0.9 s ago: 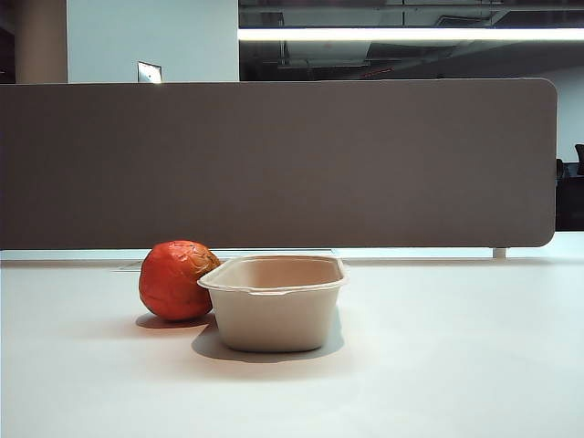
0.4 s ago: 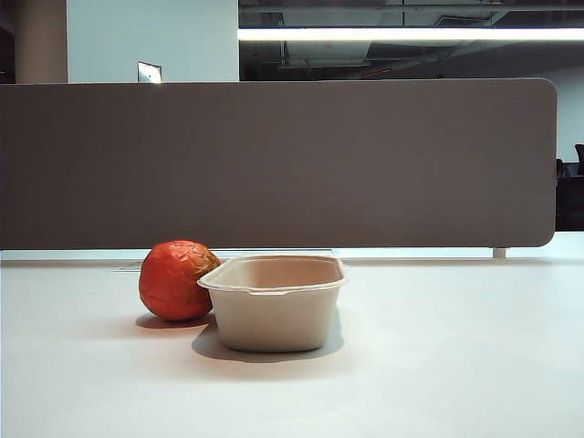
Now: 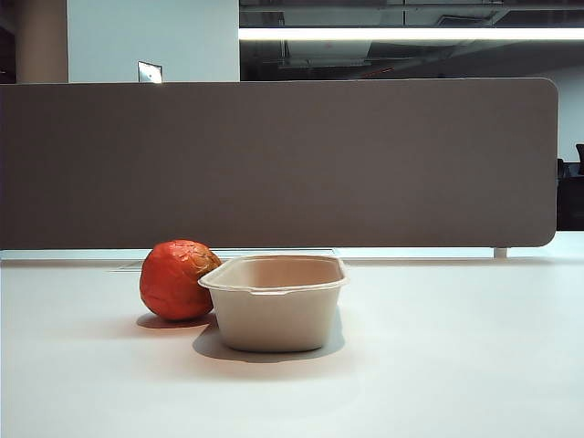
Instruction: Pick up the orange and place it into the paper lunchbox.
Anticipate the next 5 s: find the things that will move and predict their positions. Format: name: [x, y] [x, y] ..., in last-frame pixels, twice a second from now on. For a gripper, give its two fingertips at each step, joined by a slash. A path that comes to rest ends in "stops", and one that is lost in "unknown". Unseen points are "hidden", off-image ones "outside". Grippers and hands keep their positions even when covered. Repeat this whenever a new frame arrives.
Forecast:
wrinkled orange: [179, 280] [179, 280] [179, 280] [179, 280] [179, 280] [178, 279] [196, 246] [284, 275] [282, 281] stops
robot's left gripper: outside outside [78, 77]/[83, 75] [137, 158]/[174, 145] [164, 241]/[192, 245] [170, 272]/[198, 278] [181, 237]/[210, 237] [253, 229]/[298, 217] [139, 87]/[139, 86] [56, 97]/[57, 96] [18, 117]/[19, 117]
robot's right gripper: outside outside outside outside outside outside outside outside outside outside [566, 21]/[566, 21]

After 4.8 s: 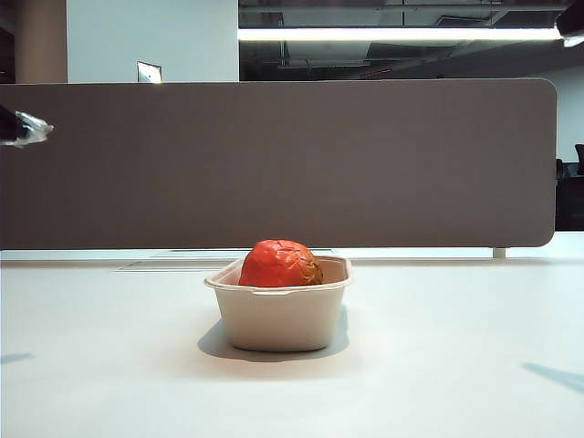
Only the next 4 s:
robot's left gripper: [15, 118]/[16, 118] outside outside outside stops
robot's right gripper: [561, 25]/[561, 25] [566, 21]/[566, 21] [568, 17]/[568, 17] [571, 19]/[571, 19] outside outside outside stops

